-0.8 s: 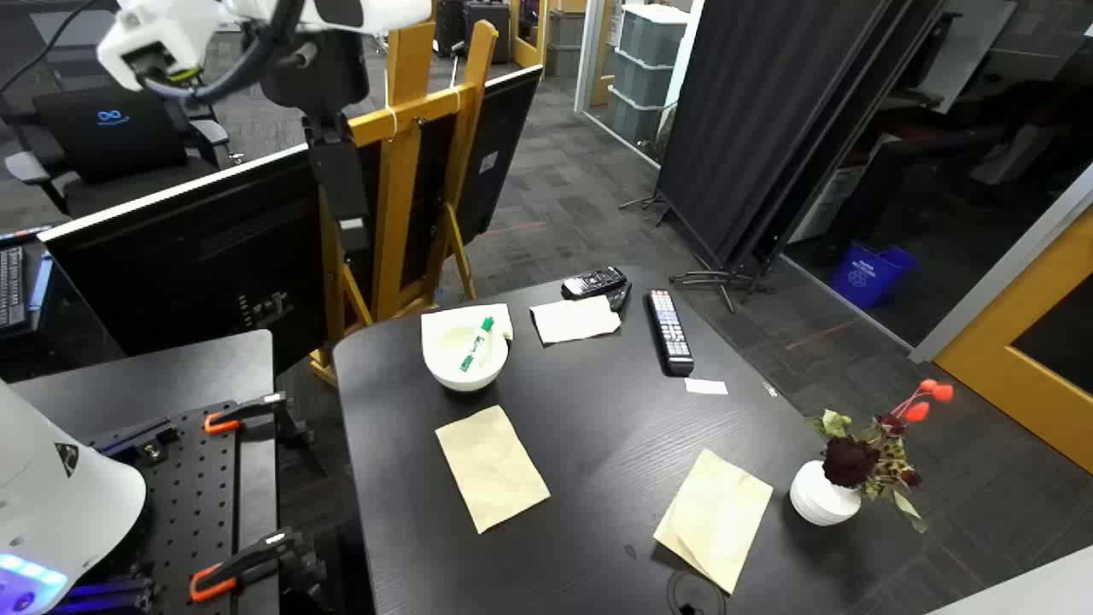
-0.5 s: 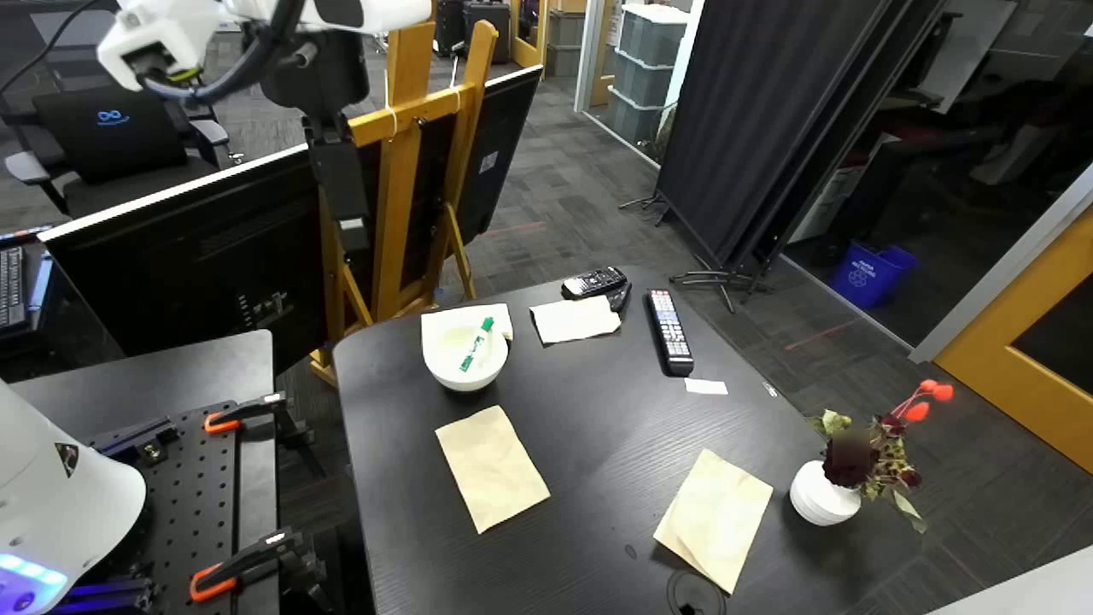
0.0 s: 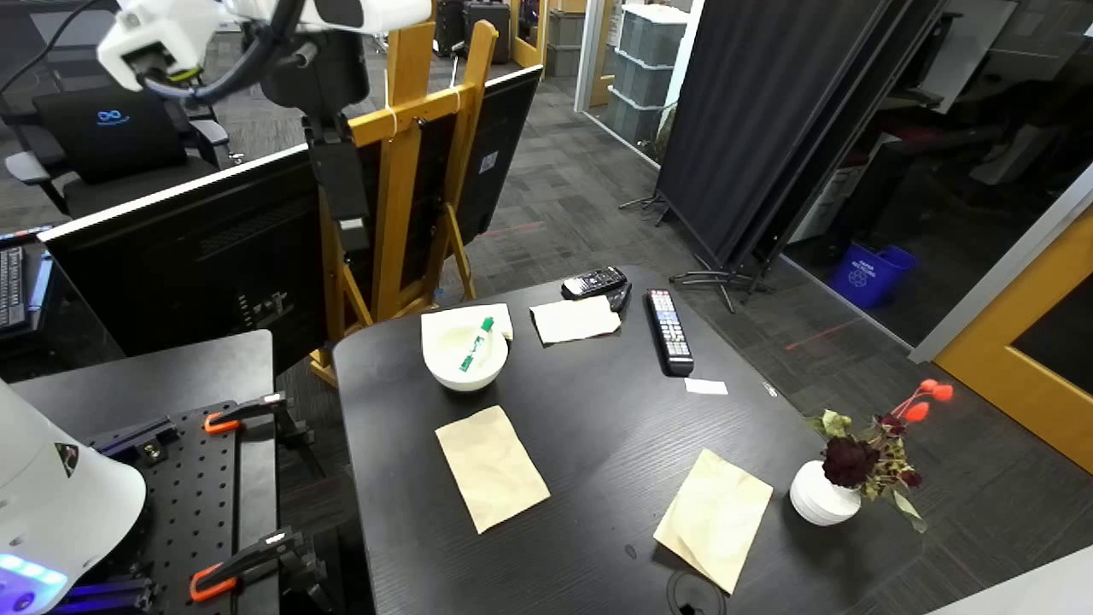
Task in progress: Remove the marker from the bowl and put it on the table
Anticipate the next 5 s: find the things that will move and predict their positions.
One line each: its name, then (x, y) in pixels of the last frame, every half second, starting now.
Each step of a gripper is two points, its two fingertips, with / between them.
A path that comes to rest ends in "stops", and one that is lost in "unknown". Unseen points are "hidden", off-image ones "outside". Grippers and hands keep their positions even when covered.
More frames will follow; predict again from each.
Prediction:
gripper: (361, 244)/(344, 197) (362, 244)/(345, 197) (406, 246)/(379, 205) (424, 268)/(384, 234) (421, 281)/(378, 249) (434, 285)/(390, 255) (455, 307)/(409, 283) (461, 331)/(414, 309) (479, 343)/(433, 321) (493, 354)/(455, 336) (496, 361)/(471, 348)

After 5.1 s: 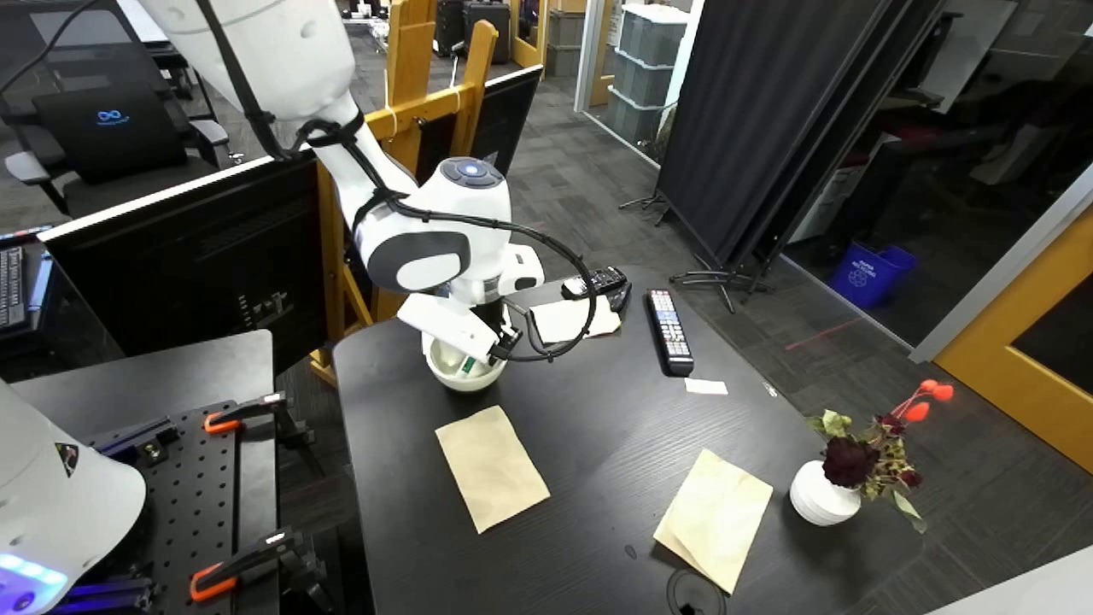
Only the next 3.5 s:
green and white marker: (476, 345) (484, 339) (495, 302) (537, 339) (575, 374) (598, 403) (611, 430) (620, 449)
gripper: (495, 361)/(473, 350) (494, 347)/(484, 343) (508, 307)/(499, 303) (553, 327)/(543, 322) (597, 386)/(585, 380) (609, 403)/(598, 397) (624, 430)/(613, 424) (654, 434)/(621, 416)

